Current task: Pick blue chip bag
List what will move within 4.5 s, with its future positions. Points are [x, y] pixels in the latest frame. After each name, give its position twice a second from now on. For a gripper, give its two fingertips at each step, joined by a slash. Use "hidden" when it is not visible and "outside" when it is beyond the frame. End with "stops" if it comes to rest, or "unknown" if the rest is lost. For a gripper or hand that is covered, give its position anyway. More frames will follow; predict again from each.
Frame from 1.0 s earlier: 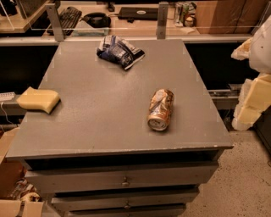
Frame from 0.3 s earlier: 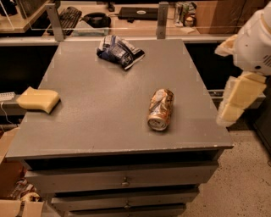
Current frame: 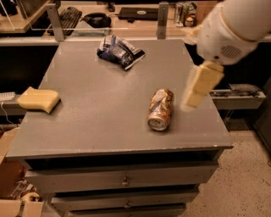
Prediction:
blue chip bag: [120, 52] [120, 52] [120, 52] [120, 52] [120, 52] [120, 52] [120, 52] [115, 52] [111, 47] [105, 40]
robot gripper: [185, 108]/[181, 36] [165, 101]/[165, 33] [144, 89]/[151, 25] [124, 79]/[136, 27] [111, 72]/[126, 31] [106, 69]/[120, 36] [108, 70]/[121, 41] [108, 63]/[115, 47] [108, 53]/[112, 44] [105, 44]/[110, 35]

